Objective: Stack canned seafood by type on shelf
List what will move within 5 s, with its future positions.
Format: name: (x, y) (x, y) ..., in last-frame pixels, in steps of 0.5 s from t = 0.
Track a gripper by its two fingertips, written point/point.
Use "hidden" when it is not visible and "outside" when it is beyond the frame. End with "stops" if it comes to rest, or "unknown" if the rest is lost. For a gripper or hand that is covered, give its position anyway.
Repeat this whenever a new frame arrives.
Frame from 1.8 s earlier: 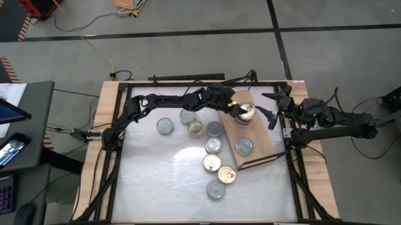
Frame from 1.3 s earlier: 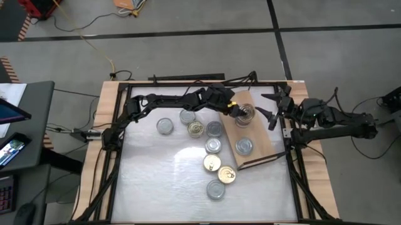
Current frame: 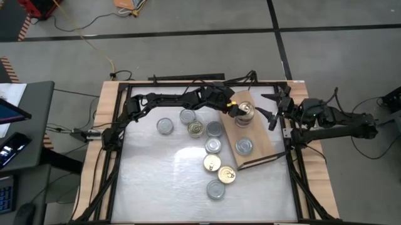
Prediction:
robot's left gripper: (241, 110)/(246, 114) (241, 114)/(245, 118) (240, 114)/(244, 118) (240, 113)/(244, 118) (240, 110)/(243, 116) (236, 107)/(239, 114) (235, 97)/(238, 108) (222, 102)/(224, 116) (193, 119)/(193, 133) (192, 127)/(188, 138) (193, 130)/(191, 134)
robot's right gripper: (255, 107)/(261, 95) (255, 109)/(261, 97) (249, 112)/(255, 100) (246, 113)/(252, 103) (249, 115)/(254, 105) (249, 116)/(254, 105) (247, 115)/(252, 104) (253, 107)/(260, 97) (255, 104)/(262, 93) (254, 99)/(262, 89) (254, 99)/(262, 88)

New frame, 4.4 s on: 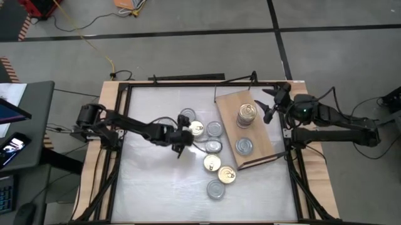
gold pull-tab can: (195, 129) (197, 128) (198, 128) hidden hidden hidden hidden hidden hidden (212, 124) (221, 120)
robot's left gripper: (191, 124)/(189, 136) (194, 129)/(191, 135) (193, 135)/(193, 135) (193, 139)/(193, 139) (201, 137)/(200, 142) (202, 126)/(197, 138) (202, 125)/(195, 136) (197, 125)/(188, 133) (194, 125)/(188, 130) (205, 123)/(202, 130) (231, 114)/(232, 120)

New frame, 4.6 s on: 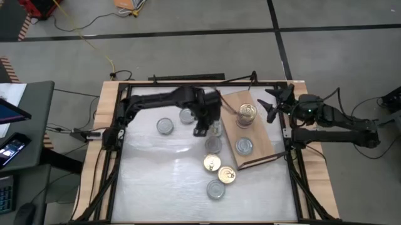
gold pull-tab can: (212, 124) (223, 120) (235, 115) (246, 111) stops
robot's left gripper: (210, 121)/(209, 128) (234, 110)/(235, 115) (245, 109)/(247, 111) (246, 104)/(248, 107) (250, 105)/(253, 107) (250, 105)/(253, 108) (249, 106)/(253, 110) (246, 106)/(248, 111) (244, 108)/(245, 113) stops
robot's right gripper: (257, 100)/(264, 90) (259, 102)/(266, 93) (260, 100)/(268, 91) (261, 99)/(269, 90) (261, 99)/(269, 90) (261, 99)/(269, 90) (261, 100)/(269, 91) (261, 100)/(269, 91) (261, 100)/(269, 91) (257, 103)/(264, 94) (250, 109)/(257, 98)

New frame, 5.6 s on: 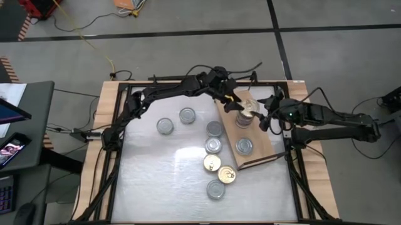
silver can: (213, 146) (213, 146) (213, 146) (213, 146) (213, 146) (213, 146) (213, 146) (213, 146) (213, 146) (206, 146) (199, 147)
robot's left gripper: (241, 102)/(244, 109) (239, 97)/(241, 104) (236, 83)/(239, 95) (230, 95)/(231, 108) (226, 103)/(226, 116) (215, 115)/(216, 128) (203, 140)/(200, 152) (207, 142)/(204, 153) (208, 146)/(205, 150) (205, 148)/(205, 148) (196, 151)/(196, 151)
robot's right gripper: (251, 113)/(256, 102) (251, 113)/(256, 102) (251, 113)/(256, 103) (250, 112)/(255, 101) (253, 108)/(259, 97) (259, 106)/(266, 96) (256, 105)/(263, 95) (253, 107)/(259, 97) stops

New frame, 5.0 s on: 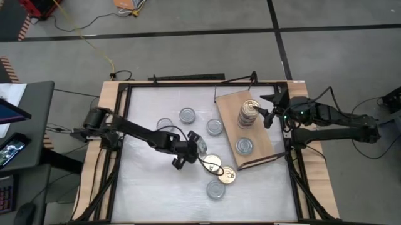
robot's left gripper: (196, 151)/(196, 151) (202, 144)/(199, 152) (204, 141)/(197, 150) (202, 140)/(195, 149) (189, 147)/(184, 154) (188, 147)/(187, 149) (186, 150)/(186, 150) (187, 156)/(187, 156) (189, 155)/(189, 155) (201, 143)/(199, 151) (196, 141)/(193, 154)

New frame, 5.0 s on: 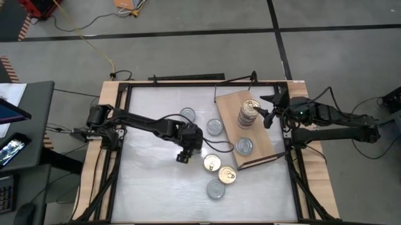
silver can: (194, 148) (198, 146) (213, 142) (235, 139) (243, 141) (245, 141) (249, 143) (246, 148) (246, 146) (246, 145) (244, 144)
robot's left gripper: (196, 141)/(193, 154) (194, 145)/(192, 150) (212, 138)/(212, 143) (235, 136)/(236, 140) (240, 139)/(242, 142) (241, 139)/(243, 142) (246, 141)/(248, 144) (243, 145)/(245, 148) (242, 146)/(244, 150) (241, 143)/(243, 151) (238, 141)/(241, 149)
robot's right gripper: (253, 107)/(260, 97) (253, 107)/(259, 97) (256, 108)/(263, 98) (262, 107)/(268, 97) stops

